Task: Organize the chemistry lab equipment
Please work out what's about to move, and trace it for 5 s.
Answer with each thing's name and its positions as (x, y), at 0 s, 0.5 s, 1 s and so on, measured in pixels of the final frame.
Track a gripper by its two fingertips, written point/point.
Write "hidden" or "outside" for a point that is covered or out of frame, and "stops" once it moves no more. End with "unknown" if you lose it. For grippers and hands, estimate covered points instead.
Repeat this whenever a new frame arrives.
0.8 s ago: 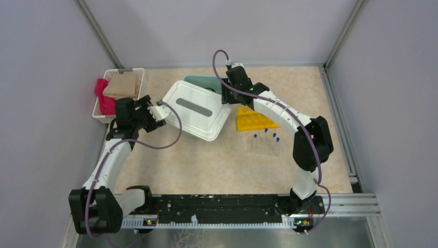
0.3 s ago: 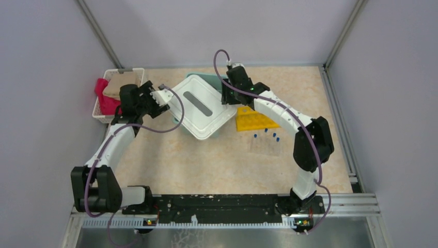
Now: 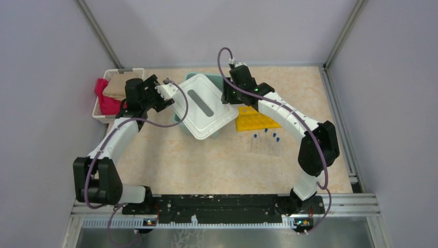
robot's left gripper: (154, 83)/(166, 98) (155, 76)/(167, 90) (150, 80)/(165, 92) (161, 96)/(175, 103) (167, 100)/(179, 106) (166, 95)/(180, 102) (166, 94)/(180, 100) (171, 96)/(183, 103) (171, 96)/(182, 102) (172, 93)/(183, 100) (173, 87)/(184, 93)
robot's right gripper: (223, 99)/(231, 99) (223, 102)/(232, 102) (225, 87)/(236, 87) (224, 95)/(233, 95) (225, 96)/(228, 96) (225, 98)/(228, 99) (226, 104)/(229, 105) (226, 106)/(226, 106) (225, 106)/(227, 107) (224, 100)/(228, 102) (224, 96)/(228, 97)

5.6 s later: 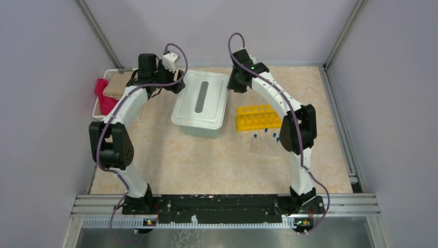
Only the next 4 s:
robot's left gripper: (173, 79)/(185, 86) (173, 77)/(185, 84) (174, 79)/(187, 86) (151, 51)/(170, 59) (145, 105)/(162, 108) (155, 118)/(170, 121) (155, 121)/(171, 124) (155, 115)/(171, 118) (155, 116)/(171, 120)
robot's right gripper: (229, 89)/(234, 91) (229, 87)/(234, 88) (229, 86)/(234, 88) (232, 73)/(248, 78) (305, 84)/(321, 98) (308, 124)/(324, 137) (300, 121)/(318, 131) (289, 119)/(309, 124) (289, 118)/(309, 123)

